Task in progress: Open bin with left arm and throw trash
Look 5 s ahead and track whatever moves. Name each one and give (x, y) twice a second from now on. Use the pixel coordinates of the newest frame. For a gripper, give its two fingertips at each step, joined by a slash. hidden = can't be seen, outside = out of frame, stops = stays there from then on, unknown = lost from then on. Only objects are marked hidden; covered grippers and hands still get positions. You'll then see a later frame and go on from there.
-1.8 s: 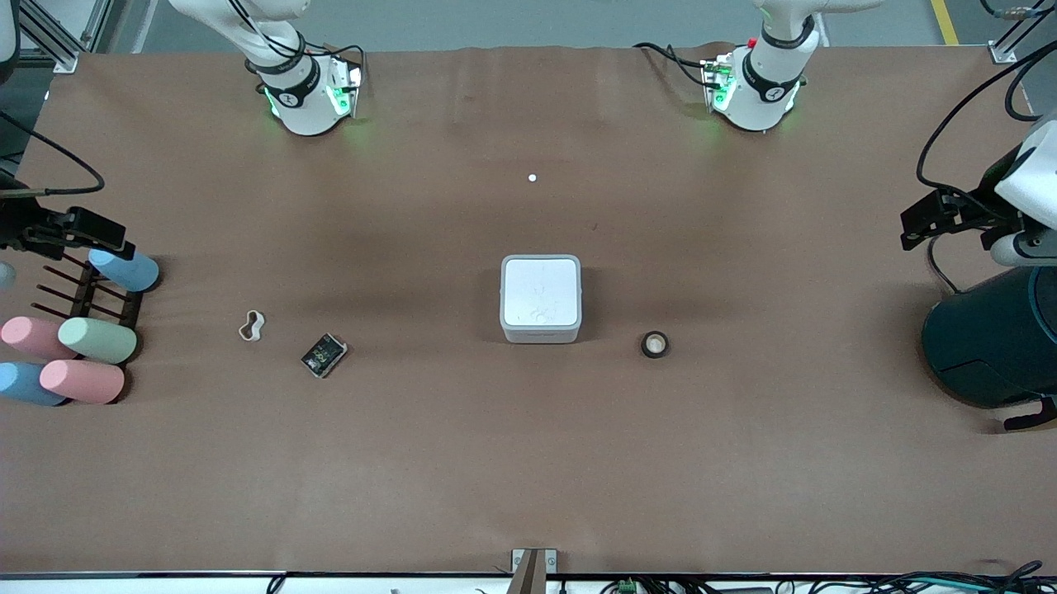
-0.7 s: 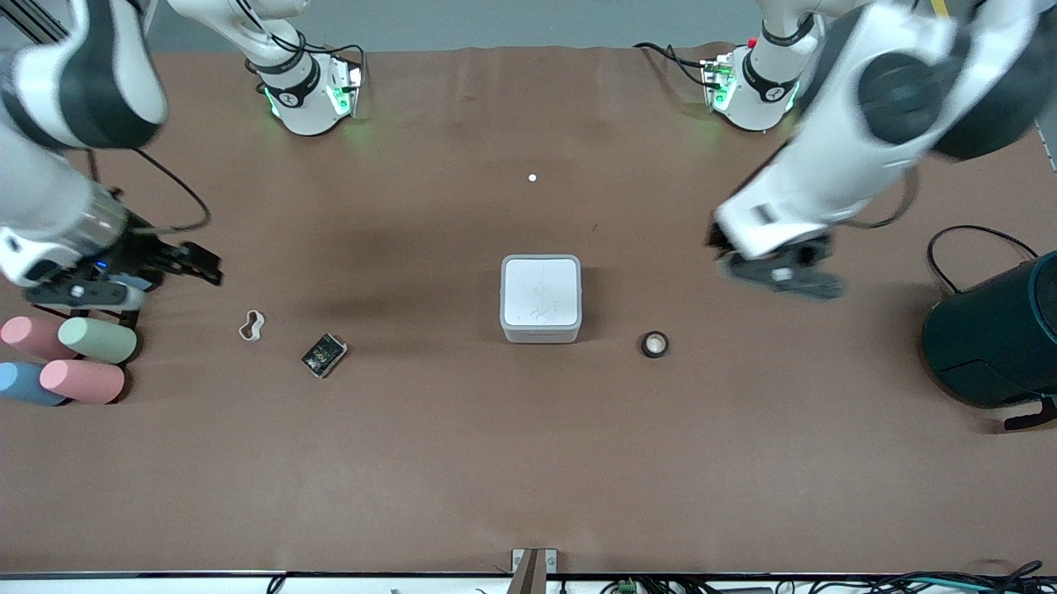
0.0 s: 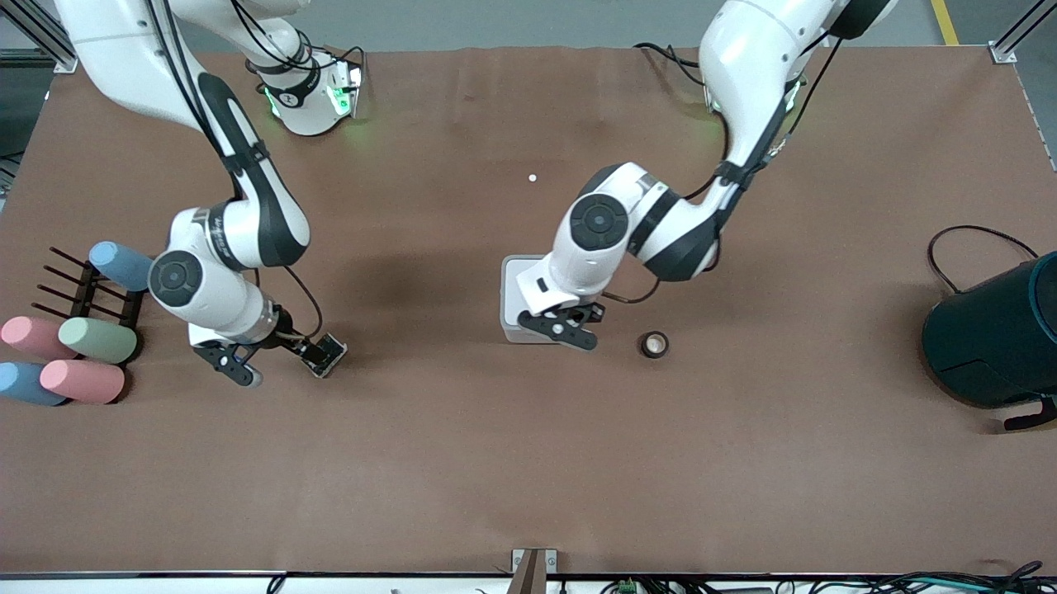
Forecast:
small black packet: (325, 355) (325, 355) (325, 355) (325, 355) (400, 342) (474, 328) (517, 314) (524, 306) stops
black tape roll: (656, 343) (656, 343) (656, 343) hidden hidden hidden hidden hidden hidden hidden (561, 310)
robot's left gripper: (560, 318)/(560, 318) (543, 316)/(544, 316) (614, 323)/(615, 324) (638, 350)/(658, 359) (633, 339)/(673, 357) (641, 339)/(670, 350) (645, 348)/(669, 357) (593, 332)/(619, 339) (562, 316)/(588, 321) (547, 307)/(587, 313) (617, 332)/(667, 332)
robot's right gripper: (284, 334)/(319, 357) (302, 340)/(330, 365) (315, 347)/(330, 362) (319, 351)/(325, 358) (368, 340)/(375, 349) (488, 317)/(494, 326) (516, 302)/(527, 317) (515, 286)/(533, 310) (469, 296)/(489, 323) (352, 301)/(379, 325) (242, 322)/(277, 332)

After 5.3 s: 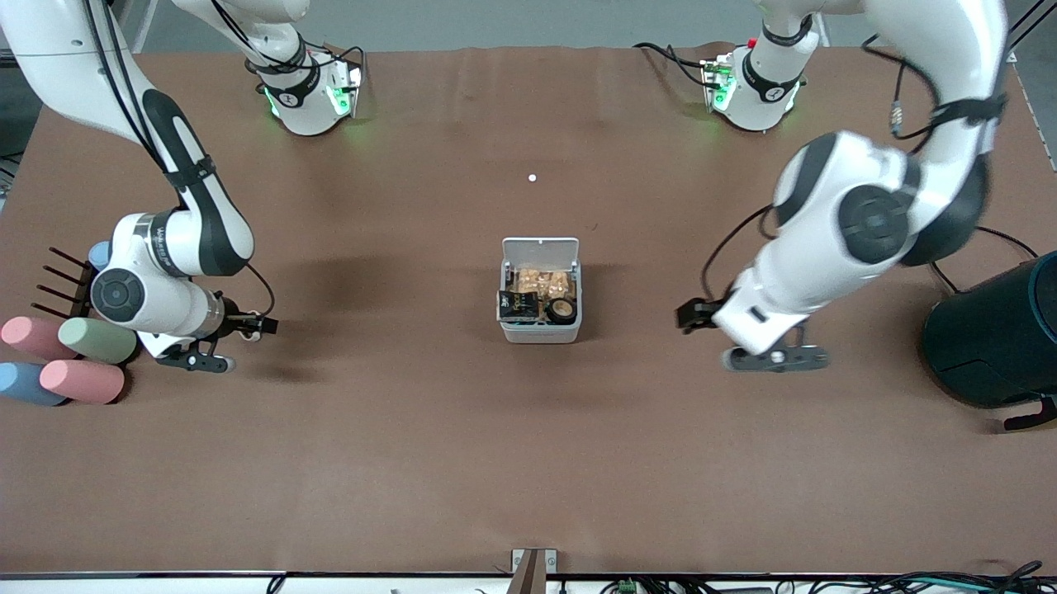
small white loop: (251, 325) (251, 325) (267, 329) (355, 326) (477, 312) (530, 293) stops
robot's left gripper: (688, 328)/(743, 328) (832, 277)/(900, 282) (907, 216)/(982, 215) (896, 213)/(970, 213) (896, 213)/(970, 213) (899, 214)/(973, 213) (896, 214)/(969, 214) (893, 214)/(967, 214) (895, 216)/(968, 216) (920, 232)/(991, 230) (917, 233)/(988, 232)
robot's right gripper: (233, 323)/(270, 329) (230, 319)/(263, 325) (255, 325)/(261, 326) (340, 337)/(343, 339) (492, 315)/(494, 318) (533, 292)/(534, 295) (533, 268)/(537, 275) (519, 269)/(532, 293) (484, 293)/(499, 323) (290, 302)/(318, 330) (138, 245)/(194, 255)

